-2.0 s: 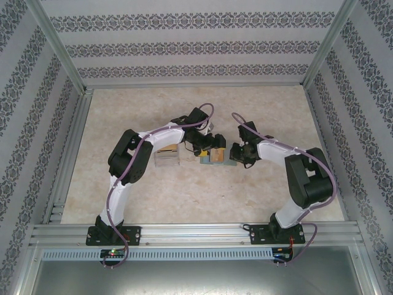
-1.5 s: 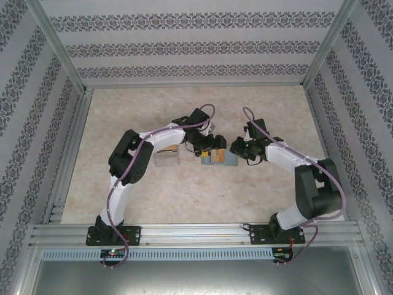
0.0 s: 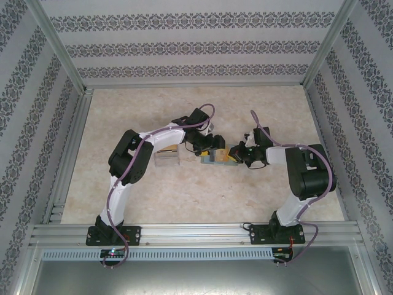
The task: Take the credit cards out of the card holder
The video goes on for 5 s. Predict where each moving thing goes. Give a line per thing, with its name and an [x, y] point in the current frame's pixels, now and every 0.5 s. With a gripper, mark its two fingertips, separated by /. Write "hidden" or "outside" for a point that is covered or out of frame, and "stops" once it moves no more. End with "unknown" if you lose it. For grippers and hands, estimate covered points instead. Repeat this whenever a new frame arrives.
orange credit card: [222, 154] [225, 154] [230, 154] [238, 150] [225, 145] [190, 140] [173, 140] [169, 143] [166, 147] stops
robot's left gripper: [209, 154]/[223, 150] [209, 154]/[223, 149] [209, 154]/[223, 149] [209, 154]/[223, 149] [197, 135]/[214, 129] [141, 124]/[159, 113] [116, 131]/[136, 118] [113, 136]/[134, 122] [114, 137]/[134, 124] stops
robot's right gripper: [228, 155]/[228, 155] [230, 154]/[230, 154] [235, 155]/[235, 155] [242, 151]/[242, 151] [236, 146]/[236, 146] [196, 133]/[196, 133] [168, 140]/[168, 139] [171, 143]/[171, 143] [167, 147]/[167, 146] [166, 147]/[166, 147] [167, 144]/[167, 144]

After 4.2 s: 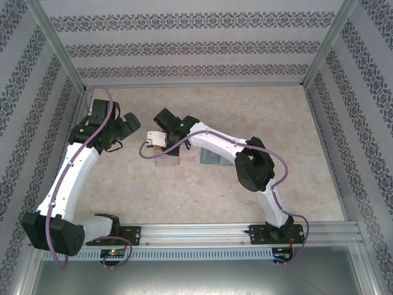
robot's left gripper: [114, 138]/[134, 124] [115, 139]/[135, 125] [115, 139]/[135, 125] [116, 140]/[135, 126] [116, 140]/[135, 126] [117, 140]/[136, 127] [117, 140]/[136, 127] [116, 142]/[136, 128] [116, 143]/[135, 129] [116, 143]/[135, 129] [130, 139]/[146, 128]
robot's right gripper: [166, 148]/[166, 147] [166, 146]/[167, 146] [166, 143]/[166, 143] [166, 142]/[166, 141] [165, 141]/[165, 141] [165, 138]/[165, 137] [167, 141]/[167, 141] [165, 140]/[165, 140] [168, 140]/[168, 140] [168, 142]/[169, 138] [183, 120]/[187, 117]

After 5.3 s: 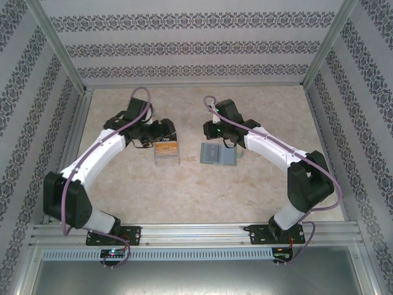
robot's left gripper: [157, 139]/[173, 131] [191, 144]/[204, 140] [202, 153]/[214, 149] [204, 154]/[215, 151] [205, 155]/[216, 152] [208, 156]/[220, 152] [209, 155]/[223, 151] [210, 155]/[227, 149] stops
robot's right gripper: [206, 128]/[208, 128] [235, 152]/[236, 153] [234, 157]/[237, 158] stops

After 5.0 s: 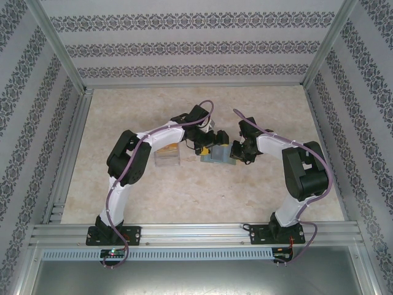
robot's left gripper: [211, 152]/[227, 146] [208, 150]/[225, 145] [207, 152]/[225, 146] [208, 154]/[225, 149] [212, 154]/[228, 147] [213, 154]/[229, 146] [216, 153]/[231, 145] [222, 152]/[237, 143] [231, 150]/[246, 143] [209, 144]/[217, 141] [208, 149]/[211, 148]
robot's right gripper: [233, 157]/[236, 158] [233, 157]/[236, 158] [233, 157]/[236, 158] [233, 157]/[236, 158] [232, 157]/[236, 158] [232, 157]/[236, 158] [232, 157]/[236, 159] [235, 160]/[239, 161] [244, 159]/[248, 161] [226, 152]/[229, 153] [221, 153]/[223, 155]

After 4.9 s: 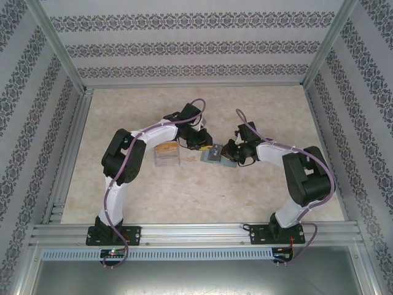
black credit card: [215, 153] [214, 153] [214, 152] [215, 153] [218, 154] [217, 154] [225, 154] [236, 150] [225, 135] [189, 125] [160, 128]
robot's left gripper: [209, 148]/[212, 146] [207, 154]/[210, 152] [207, 155]/[209, 154] [207, 154]/[208, 154] [206, 155]/[207, 154] [206, 155]/[207, 154] [206, 155]/[207, 154] [206, 153]/[208, 153] [184, 127]/[202, 120] [121, 135]/[141, 122] [109, 144]/[130, 130]
robot's right gripper: [222, 154]/[223, 155] [221, 153]/[223, 155] [219, 153]/[221, 155] [221, 154]/[221, 154] [223, 154]/[225, 156] [221, 154]/[222, 155] [229, 154]/[229, 154] [241, 152]/[242, 152] [232, 133]/[232, 133] [188, 123]/[188, 123] [165, 131]/[165, 131]

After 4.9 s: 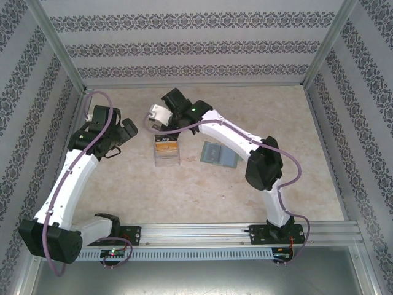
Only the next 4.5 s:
black credit card: [160, 127] [163, 135] [164, 137] [165, 138] [165, 139] [165, 139] [166, 139] hidden hidden hidden
robot's left gripper: [110, 143]/[130, 129] [109, 147]/[130, 134] [109, 148]/[131, 136] [109, 148]/[130, 136] [109, 148]/[130, 136] [113, 149]/[134, 138] [146, 143]/[162, 137] [186, 147]/[200, 145] [202, 153]/[215, 152] [205, 155]/[218, 154]
robot's right gripper: [165, 128]/[166, 128] [166, 133]/[166, 133] [167, 135]/[167, 135] [167, 137]/[167, 137] [168, 139]/[168, 134] [168, 135]/[170, 129] [202, 130]/[205, 129] [230, 152]/[232, 152] [233, 157]/[237, 158] [234, 158]/[238, 159]

